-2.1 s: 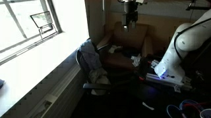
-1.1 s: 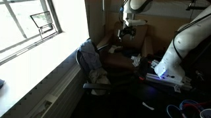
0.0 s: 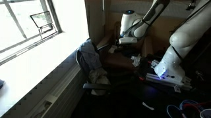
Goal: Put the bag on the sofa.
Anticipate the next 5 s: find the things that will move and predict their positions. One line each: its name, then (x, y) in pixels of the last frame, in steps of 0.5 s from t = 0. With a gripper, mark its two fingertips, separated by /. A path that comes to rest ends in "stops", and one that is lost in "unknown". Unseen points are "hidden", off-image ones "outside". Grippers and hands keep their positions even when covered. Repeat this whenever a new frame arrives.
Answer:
gripper: (126, 47)/(118, 48) (128, 54)/(120, 56) (129, 62)/(121, 66) (129, 62)/(123, 66) (131, 58)/(125, 63) (130, 58)/(125, 63) (129, 58)/(124, 63) (128, 60)/(123, 64) (127, 53)/(123, 57) (129, 49)/(126, 53) (128, 51)/(126, 55)

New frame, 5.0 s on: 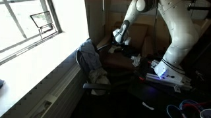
black backpack: (117, 80) (117, 80) (117, 80) (117, 80) (118, 80) (118, 81) (116, 79) (114, 76) (113, 72) (114, 67) (115, 67)
gripper: (128, 51)/(126, 55) (125, 58)/(126, 62) (124, 60)/(126, 64) (128, 67)/(129, 70) (127, 68)/(127, 71) (126, 70)/(126, 72) (124, 69)/(124, 69) (118, 63)/(118, 63) (113, 57)/(114, 58) (108, 48)/(109, 49) (102, 38)/(102, 39)

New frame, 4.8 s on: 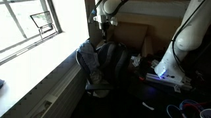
black backpack: (113, 65) (116, 71) (116, 74) stops
gripper: (105, 42)/(105, 43) (99, 35)/(98, 36) (101, 37)/(100, 39) (113, 35)/(113, 41) (118, 37)/(118, 43) (123, 45)/(126, 50) (127, 48)/(130, 52) (127, 51)/(131, 53) (127, 53)/(132, 55) (126, 54)/(131, 55) (122, 57)/(127, 59)

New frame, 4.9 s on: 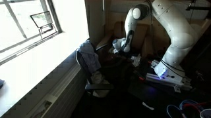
black backpack: (116, 74) (116, 74) (116, 74) (116, 74) (116, 74) (115, 68) (111, 58) (111, 45) (109, 33) (106, 32) (116, 25)
gripper: (122, 56)/(127, 58) (121, 59)/(125, 62) (119, 59)/(122, 62) (119, 59)/(122, 62) (120, 60)/(121, 61) (117, 51)/(117, 51) (111, 36)/(111, 36) (108, 22)/(108, 22) (107, 5)/(107, 6) (109, 4)/(109, 5) outside

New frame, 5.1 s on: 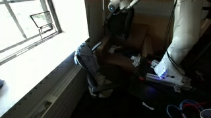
black backpack: (119, 22) (123, 27) (127, 30) (130, 34) (130, 36) (127, 40) (128, 42) stops
gripper: outside outside (127, 4)/(127, 5) (131, 5)/(132, 6) (131, 5)/(132, 7) (129, 17)/(130, 19) (134, 25)/(134, 25) (135, 28)/(136, 29) (134, 25)/(134, 25) (134, 24)/(134, 24) (131, 25)/(131, 25)

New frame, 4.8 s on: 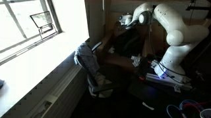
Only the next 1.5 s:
gripper: (132, 25)/(132, 25) (131, 24)/(132, 25) (131, 24)/(132, 24) (131, 29)/(135, 30)

